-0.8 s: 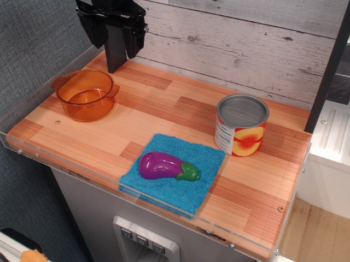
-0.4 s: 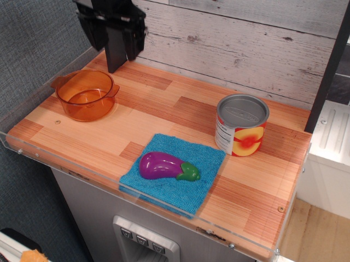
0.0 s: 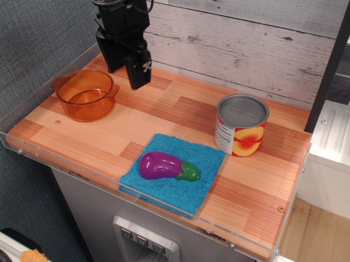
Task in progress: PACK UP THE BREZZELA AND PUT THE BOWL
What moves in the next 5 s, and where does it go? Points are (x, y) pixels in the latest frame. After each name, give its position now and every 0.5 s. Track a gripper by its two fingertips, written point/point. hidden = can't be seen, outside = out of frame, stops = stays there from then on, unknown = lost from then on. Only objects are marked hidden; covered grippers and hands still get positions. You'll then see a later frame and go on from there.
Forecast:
purple toy eggplant: (167, 167) (167, 167) (167, 167) (167, 167) (167, 167) (167, 168) (165, 168) (157, 146) (128, 112) (98, 81) (92, 72)
black robot gripper: (140, 86)/(114, 70) (140, 129)/(137, 105) (148, 159)/(157, 128) (164, 169)/(173, 138) (163, 183)/(173, 151) (165, 184)/(170, 160) (164, 181)/(167, 161) (156, 159)/(160, 140) (129, 124)/(127, 106) (103, 91)/(96, 75) (97, 81)/(89, 67)

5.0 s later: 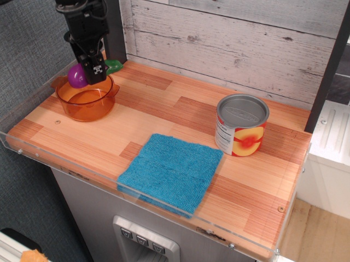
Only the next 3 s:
purple toy eggplant: (92, 72) (92, 81) (91, 89) (90, 92) stops
black robot gripper: (97, 81)/(89, 67) (97, 89)/(88, 75) (98, 95)/(88, 81) (96, 96)/(85, 82) (88, 90)/(75, 73) (93, 85)/(75, 67) (152, 83)/(115, 70)

